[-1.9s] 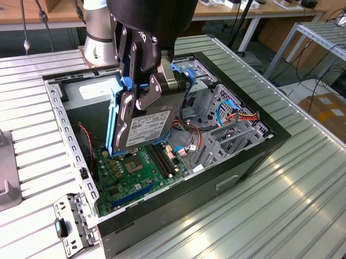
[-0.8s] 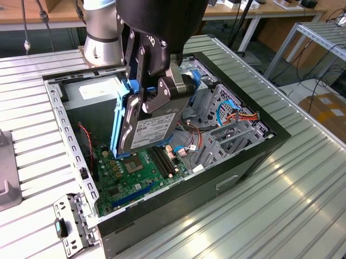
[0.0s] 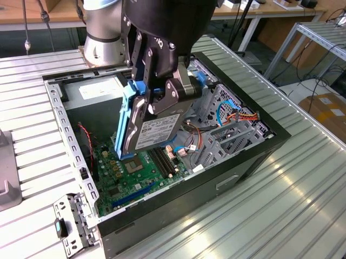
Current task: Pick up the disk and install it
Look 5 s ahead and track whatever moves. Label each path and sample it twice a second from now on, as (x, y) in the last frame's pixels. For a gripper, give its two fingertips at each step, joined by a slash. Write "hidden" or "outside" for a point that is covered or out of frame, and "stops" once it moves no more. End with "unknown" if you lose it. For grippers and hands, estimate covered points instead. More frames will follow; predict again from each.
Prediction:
hard disk in blue caddy: (157, 113) (162, 113) (166, 113) (169, 113) (172, 113) (175, 113) (179, 113) (182, 113) (185, 113) (190, 113) (196, 113)
gripper: (143, 102)/(151, 117) (147, 102)/(155, 117) (152, 101)/(160, 116) (155, 101)/(163, 115) (158, 101)/(166, 115) (161, 101)/(169, 115) (164, 101)/(172, 115) (166, 101)/(175, 115) (169, 101)/(178, 116) (173, 102)/(182, 116) (180, 101)/(189, 115)

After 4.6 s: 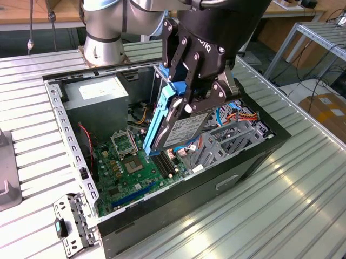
hard disk in blue caddy: (191, 113) (197, 113) (203, 114) (209, 114) (215, 113) (220, 112) (225, 111) (230, 110) (235, 109) (239, 109) (243, 108)
gripper: (175, 102)/(184, 116) (181, 101)/(190, 115) (185, 101)/(194, 115) (191, 103)/(200, 117) (198, 103)/(208, 116) (205, 101)/(215, 115) (211, 100)/(221, 113) (217, 99)/(227, 112) (221, 98)/(231, 111) (226, 97)/(235, 110) (231, 96)/(240, 109)

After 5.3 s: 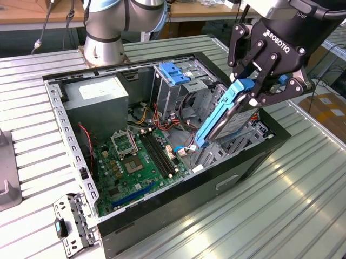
hard disk in blue caddy: (245, 107) (248, 107) (251, 106) (253, 105) (256, 105) (257, 104) stops
gripper: (233, 96)/(243, 108) (236, 95)/(246, 107) (240, 94)/(250, 106) (243, 94)/(253, 106) (246, 93)/(256, 105) (250, 92)/(260, 103) (252, 91)/(262, 103) stops

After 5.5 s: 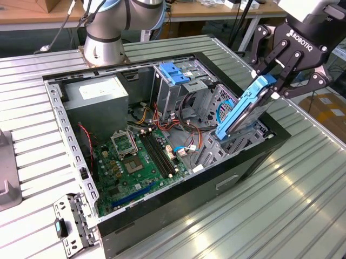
hard disk in blue caddy: (257, 103) (255, 103) (254, 103) (253, 103) (253, 104) (252, 105) (251, 106) (250, 107) (249, 108) (244, 115) (241, 117)
gripper: (253, 90)/(263, 101) (251, 90)/(261, 101) (250, 91)/(260, 102) (249, 92)/(259, 103) (248, 94)/(258, 104) (248, 95)/(257, 106) (247, 96)/(256, 107) (246, 98)/(255, 109) stops

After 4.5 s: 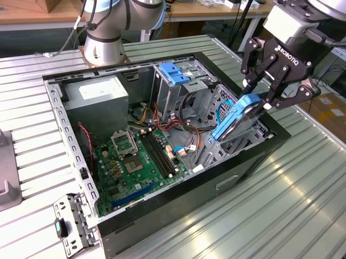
hard disk in blue caddy: (244, 115) (241, 117) (239, 118) (239, 118) (235, 124) (231, 130) (227, 136) (224, 142) stops
gripper: (244, 97)/(256, 111) (244, 97)/(256, 111) (244, 97)/(256, 111) (245, 97)/(257, 110) (245, 94)/(258, 108) (245, 94)/(258, 108) (247, 98)/(254, 106) (251, 104)/(251, 104) (256, 103)/(256, 103) (261, 102)/(261, 102) (264, 101)/(264, 101)

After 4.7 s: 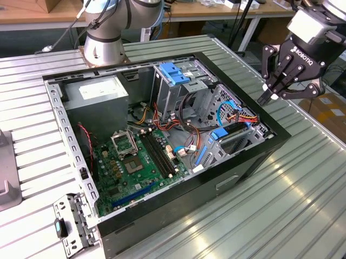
gripper: (263, 101)/(263, 101) (264, 102)/(264, 102) (265, 103)/(265, 103) (267, 103)/(267, 103) (269, 102)/(269, 102) (269, 102)/(269, 102) (266, 108)/(266, 108) stops

